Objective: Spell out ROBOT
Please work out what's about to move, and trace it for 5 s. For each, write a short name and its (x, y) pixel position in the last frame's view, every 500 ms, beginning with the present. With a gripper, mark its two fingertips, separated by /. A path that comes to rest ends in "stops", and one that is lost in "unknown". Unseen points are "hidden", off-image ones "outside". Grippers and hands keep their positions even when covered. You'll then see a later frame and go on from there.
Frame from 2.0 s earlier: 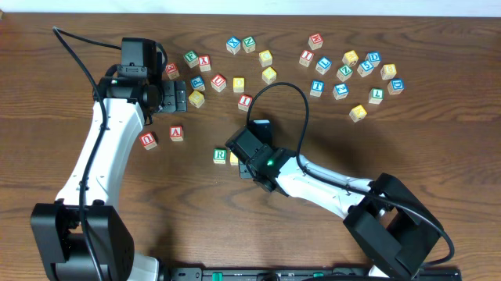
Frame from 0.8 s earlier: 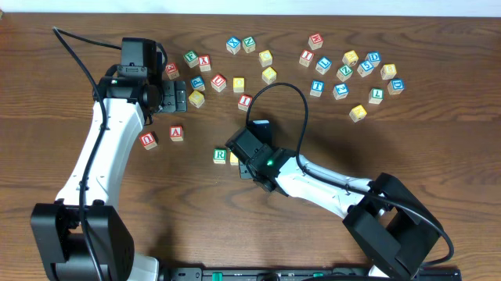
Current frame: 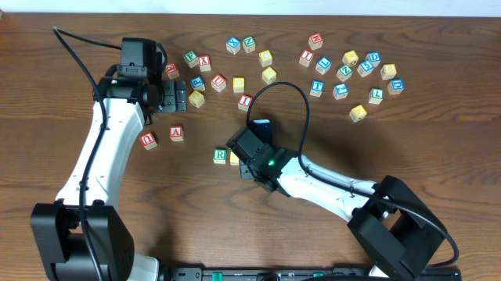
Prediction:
robot's left gripper: (139, 97)/(178, 97) (139, 97)/(178, 97) (139, 97)/(178, 97) (139, 97)/(178, 97) (139, 95)/(178, 95) (143, 92)/(182, 92) (175, 78)/(210, 78) (204, 76)/(232, 76) (212, 62)/(238, 63) (213, 66)/(238, 68) (222, 72)/(246, 76)
robot's right gripper: (248, 159)/(263, 158) (247, 154)/(262, 152) (238, 119)/(258, 114) (289, 59)/(318, 52) (353, 37)/(392, 33) (348, 46)/(388, 35) (359, 43)/(399, 31) (389, 42)/(431, 33) (390, 46)/(431, 38) stops

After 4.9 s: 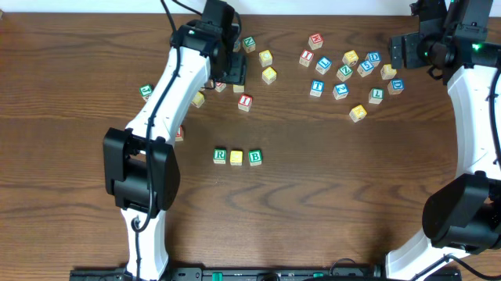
robot's left gripper: (218, 71)/(242, 76) (230, 73)/(253, 79) (227, 65)/(250, 69) (228, 78)/(249, 82) (227, 79)/(249, 82) (228, 77)/(249, 80) (230, 78)/(247, 80) stops
robot's right gripper: (390, 47)/(431, 38) (389, 48)/(430, 40) (386, 51)/(427, 43) (379, 58)/(418, 50) stops

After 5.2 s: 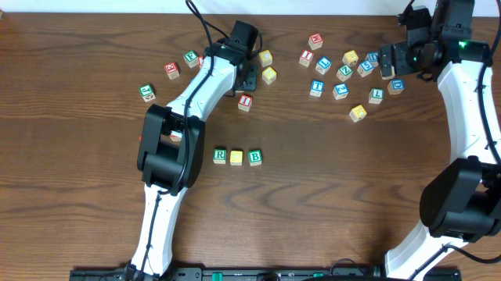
robot's left gripper: (232, 80)/(248, 82) (232, 84)/(246, 85) (234, 82)/(245, 83) (235, 82)/(243, 83) (235, 82)/(243, 83) (233, 47)/(243, 48) (235, 54)/(247, 55) (257, 106)/(266, 107) (265, 128)/(274, 129) (263, 144)/(272, 145) (266, 147)/(275, 147)

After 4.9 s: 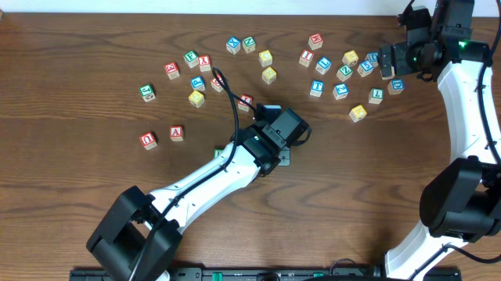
robot's left gripper: (265, 147)/(274, 147) (269, 148)/(278, 148) (268, 153)/(276, 153) (271, 155)/(280, 155) (272, 158)/(281, 158) (269, 155)/(278, 155) (267, 153)/(276, 153) (266, 154)/(274, 154) (266, 155)/(275, 155) (266, 155)/(278, 154) (264, 152)/(279, 152)

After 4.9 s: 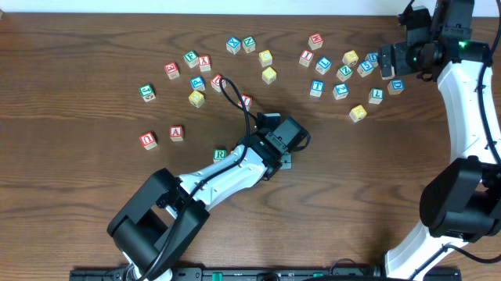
robot's left gripper: (264, 153)/(279, 153) (265, 149)/(280, 149) (257, 133)/(275, 134) (224, 61)/(250, 66) (140, 65)/(166, 65) (130, 67)/(171, 68) stops
robot's right gripper: (379, 58)/(418, 50) (379, 58)/(418, 50) (379, 58)/(418, 51) (379, 58)/(418, 50) (379, 58)/(418, 50) (379, 58)/(417, 51) (349, 41)/(389, 35) (297, 27)/(339, 26) (298, 66)/(334, 70) (288, 89)/(322, 92) (293, 88)/(325, 92)

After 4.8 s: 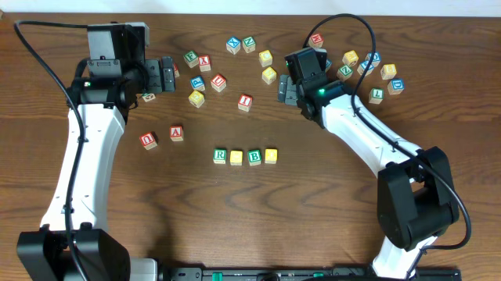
robot's right gripper: (287, 85)/(321, 89) (295, 97)/(326, 101) (297, 87)/(328, 92) (307, 76)/(338, 80) (302, 88)/(331, 92) (305, 87)/(328, 90) (304, 83)/(327, 86) (304, 84)/(327, 86) (309, 82)/(331, 85) (312, 81)/(334, 85) (303, 86)/(324, 89)

